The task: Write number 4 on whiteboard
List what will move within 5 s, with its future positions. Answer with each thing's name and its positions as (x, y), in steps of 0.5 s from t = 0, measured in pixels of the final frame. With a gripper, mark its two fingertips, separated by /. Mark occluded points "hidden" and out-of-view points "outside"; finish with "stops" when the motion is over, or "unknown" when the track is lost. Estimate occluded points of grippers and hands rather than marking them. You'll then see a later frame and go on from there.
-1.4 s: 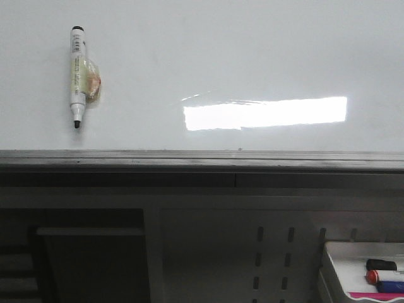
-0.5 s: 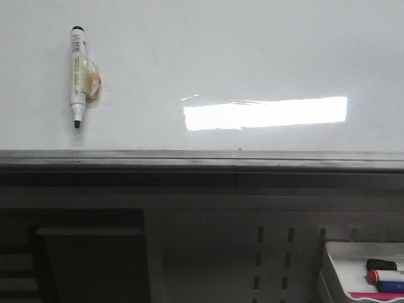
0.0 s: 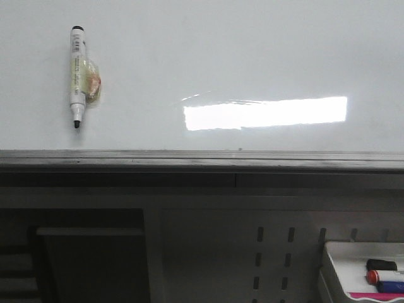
white marker with taped magnet: (80, 77) (80, 77) (80, 77) (80, 77) (80, 77) (83, 78) (96, 85) (138, 85) (167, 80) (169, 77) (168, 76)
left gripper: outside outside outside outside (49, 69)/(31, 42) (105, 89)/(87, 58) (101, 117)/(94, 95) (122, 130)/(115, 107) (143, 124)/(133, 97) (147, 119)/(137, 90) (147, 119)/(137, 89)
right gripper: outside outside outside outside outside outside outside (334, 41)/(360, 51) (267, 47)/(297, 51) (210, 51)/(242, 51) (191, 51)/(219, 52)

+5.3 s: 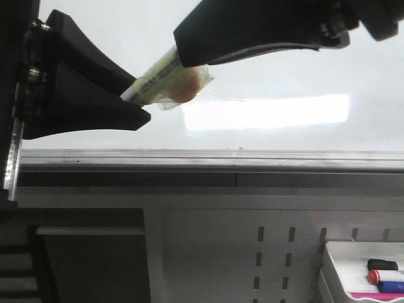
white marker with taped magnet: (167, 76) (173, 47) (178, 17) (179, 13) (187, 37) (221, 39) (223, 29) (202, 52) (180, 77) (148, 68) (120, 55)
left gripper: (147, 119)/(136, 88) outside outside outside outside outside outside outside outside (111, 90)/(84, 49) (124, 96)/(96, 60)
right gripper: (179, 51)/(205, 52) outside outside outside (187, 26)/(207, 28) (223, 26)/(242, 28) (225, 14)/(244, 16) (203, 37)/(222, 39) (180, 59)/(204, 61) (147, 44)/(176, 45) (118, 26)/(150, 27)

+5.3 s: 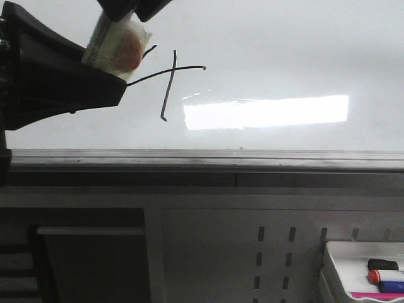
white marker with taped magnet: (112, 47) (81, 54) (50, 60) (61, 80) (63, 83) stops
left gripper: (123, 93)/(93, 62) (95, 93)/(78, 52) (67, 93)/(62, 42) (76, 109)/(82, 61) (76, 86)/(71, 32) (76, 73)/(64, 15) outside outside outside outside outside
right gripper: (110, 16)/(143, 18) (122, 22)/(171, 18) (134, 29)/(200, 18) (136, 28)/(203, 18) outside outside outside outside outside outside outside

